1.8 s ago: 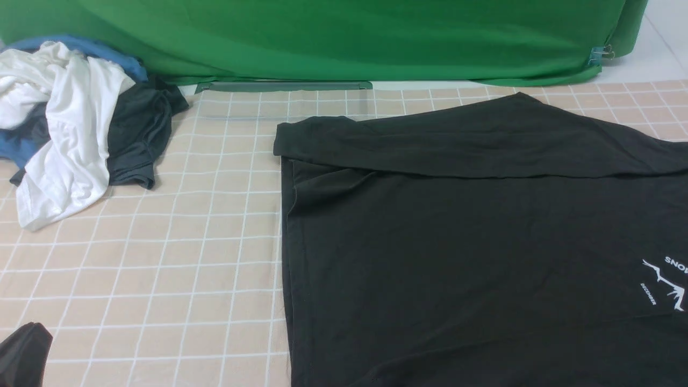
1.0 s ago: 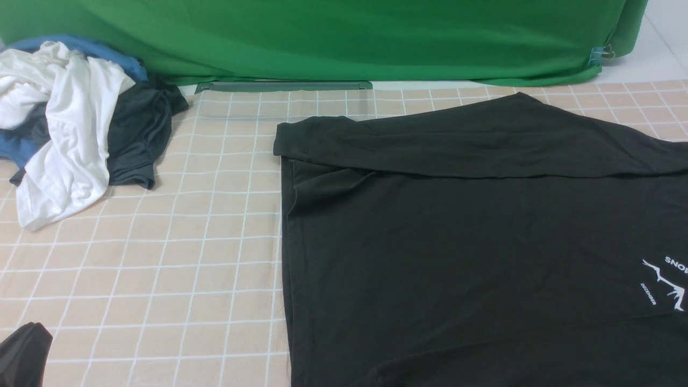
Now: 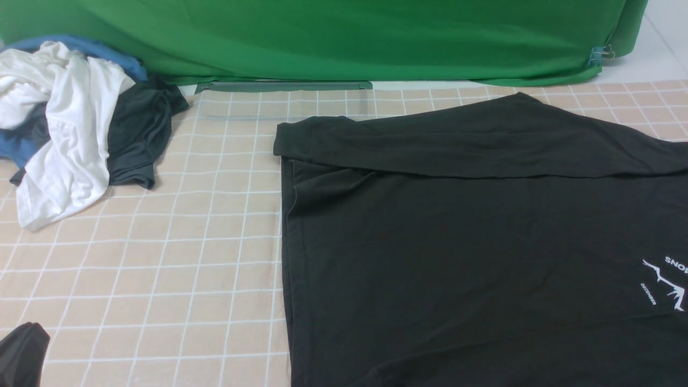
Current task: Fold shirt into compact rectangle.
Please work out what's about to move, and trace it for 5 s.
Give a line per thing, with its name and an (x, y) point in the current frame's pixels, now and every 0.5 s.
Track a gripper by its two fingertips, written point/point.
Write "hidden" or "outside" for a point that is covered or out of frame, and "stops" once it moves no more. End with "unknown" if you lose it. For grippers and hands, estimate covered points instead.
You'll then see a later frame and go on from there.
robot's left gripper: (29, 336)/(31, 335) (29, 336)/(31, 335) (29, 336)/(31, 335) (53, 316)/(53, 314) outside (133, 179)/(135, 178) (216, 147)/(238, 133) (248, 123)/(281, 107) (267, 150)/(297, 135) (288, 144)/(304, 137) (294, 102)/(296, 101)
robot's right gripper: outside outside outside outside outside outside outside (685, 223)/outside (685, 217)/outside (683, 211)/outside (683, 210)/outside

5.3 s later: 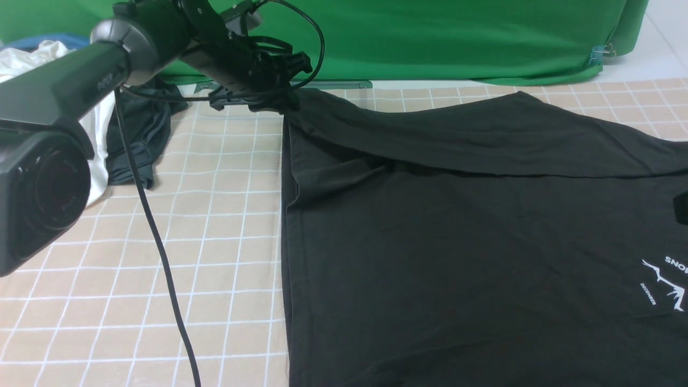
robot's left gripper: (291, 104)/(294, 103) (283, 129)/(305, 121) (293, 120)/(294, 119) (285, 91)/(286, 91) (281, 203)/(282, 202) (260, 277)/(269, 275) (250, 272)/(302, 260) (328, 381)/outside outside (349, 371)/(351, 372) (331, 212)/(333, 212)
robot's right gripper: (683, 210)/outside (682, 212)/outside (681, 212)/outside (680, 217)/outside (682, 228)/outside (686, 226)/outside stops

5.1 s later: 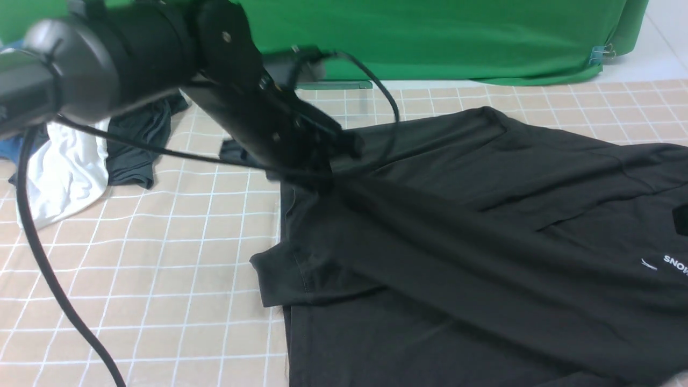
black long-sleeve shirt: (487, 257) (487, 257) (487, 257) (487, 257) (487, 257) (487, 257) (482, 258) (473, 259) (465, 261) stops
robot's left gripper: (324, 186)/(326, 186) (312, 176)/(320, 175) (252, 106)/(290, 106) (284, 372)/(289, 371) outside outside outside outside outside (198, 384)/(200, 384) (195, 381)/(197, 381)
robot's right gripper: (682, 222)/outside (682, 216)/outside (681, 218)/outside (679, 218)/outside (678, 214)/outside (674, 215)/outside outside outside outside outside outside

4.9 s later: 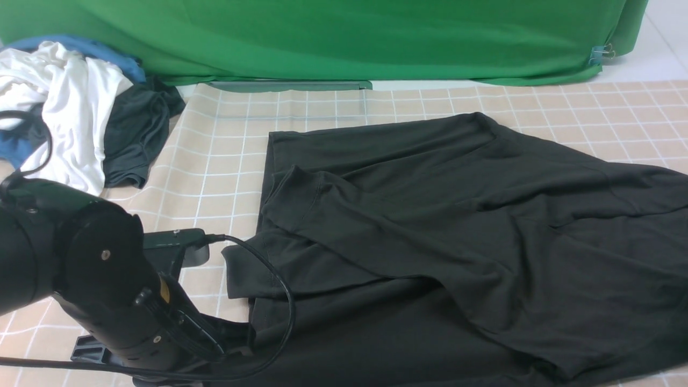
black long-sleeve shirt: (462, 261) (458, 262) (458, 262) (458, 262) (457, 265) (457, 269) (460, 273) (462, 277) stops
robot's left gripper: (198, 382)/(200, 382) (186, 384)/(188, 384) (189, 377)/(191, 377) (189, 377)/(191, 377) (184, 372)/(187, 372) outside outside outside outside outside outside

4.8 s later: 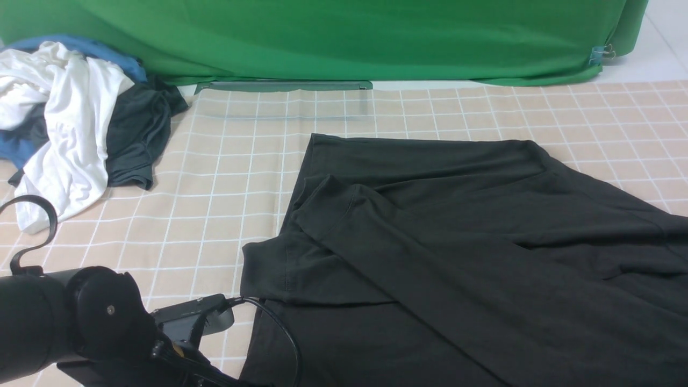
black long-sleeve shirt: (464, 277) (464, 277) (464, 277) (463, 268) (466, 234) (469, 208) stops
robot's left gripper: outside outside outside (249, 311)/(250, 310) (294, 195)/(295, 195) (274, 132)/(275, 131) (272, 139)/(272, 138) (253, 123)/(272, 108) (237, 45)/(275, 17) (239, 47)/(274, 22) (239, 48)/(274, 23)
robot's right gripper: outside outside outside outside outside outside outside outside (605, 122)/(612, 121) (527, 167)/(553, 161) (523, 180)/(544, 175)

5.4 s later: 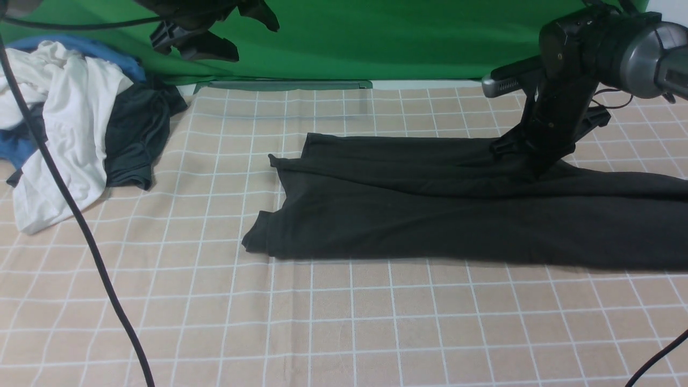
robot's left gripper: (239, 49)/(274, 25) (239, 50)/(274, 25) (238, 53)/(273, 29) (238, 53)/(273, 29) (237, 53)/(272, 29) (226, 63)/(263, 42) (241, 101)/(251, 96) (275, 193)/(296, 186) (288, 216)/(332, 197) (310, 219)/(320, 216) (283, 189)/(284, 188)
robot's right gripper: (533, 171)/(535, 171) (555, 140)/(560, 139) (532, 187)/(556, 185) (526, 187)/(543, 186) (541, 146)/(545, 146) (530, 123)/(542, 124) (586, 51)/(590, 51) outside (683, 107)/(685, 107) (687, 116)/outside outside

